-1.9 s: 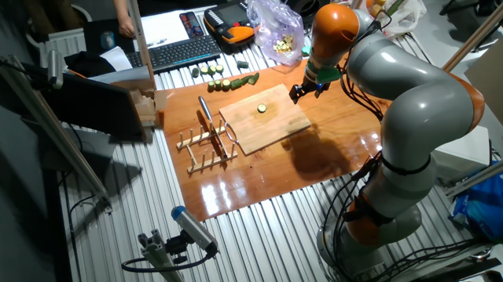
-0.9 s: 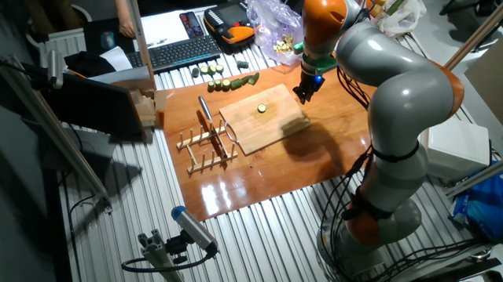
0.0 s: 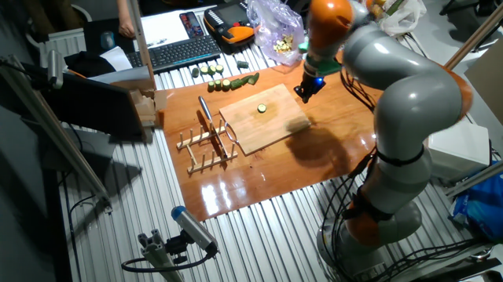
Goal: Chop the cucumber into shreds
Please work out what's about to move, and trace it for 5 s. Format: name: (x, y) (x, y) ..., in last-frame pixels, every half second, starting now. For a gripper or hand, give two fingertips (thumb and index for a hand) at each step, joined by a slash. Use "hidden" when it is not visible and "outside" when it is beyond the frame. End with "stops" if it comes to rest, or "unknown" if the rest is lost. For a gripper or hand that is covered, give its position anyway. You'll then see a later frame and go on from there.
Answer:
gripper: (302, 102)/(302, 102) (302, 102)/(302, 102) (301, 102)/(301, 102) (290, 96)/(290, 96) (280, 103)/(280, 103) (267, 107)/(267, 107) (253, 110)/(253, 110) (246, 112)/(246, 112) (239, 115)/(239, 115) (225, 120)/(225, 120) (220, 123)/(221, 123)

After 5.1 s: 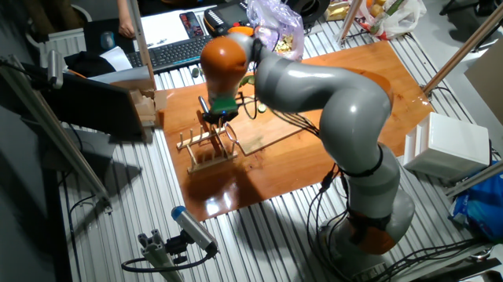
steel kitchen knife: (213, 127) (213, 127) (213, 127) (213, 127) (213, 127) (213, 128) (215, 124) (224, 111) (236, 101) (245, 97) (254, 96)
gripper: (219, 125)/(221, 124) (213, 130)/(220, 129) (212, 133)/(219, 132) (214, 135)/(221, 134) (216, 136)/(218, 136) (217, 135)/(217, 135) (216, 132)/(216, 132) (224, 123)/(225, 123) (237, 107)/(237, 107) (248, 101)/(249, 101) (259, 100)/(259, 100)

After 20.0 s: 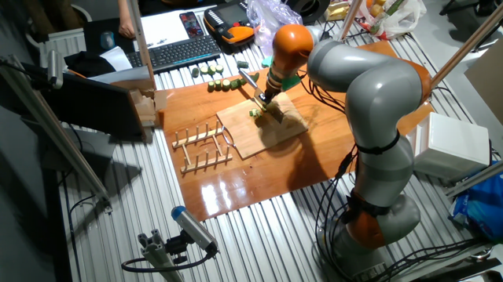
human hand: (133, 34)/(129, 37) (133, 34)/(129, 37) (133, 34)/(129, 37) (133, 34)/(129, 37) (133, 34)/(129, 37) (133, 34)/(129, 37) (133, 34)/(129, 37) (133, 34)/(129, 37) (133, 34)/(129, 37) (133, 34)/(129, 37) (162, 30)/(159, 35)

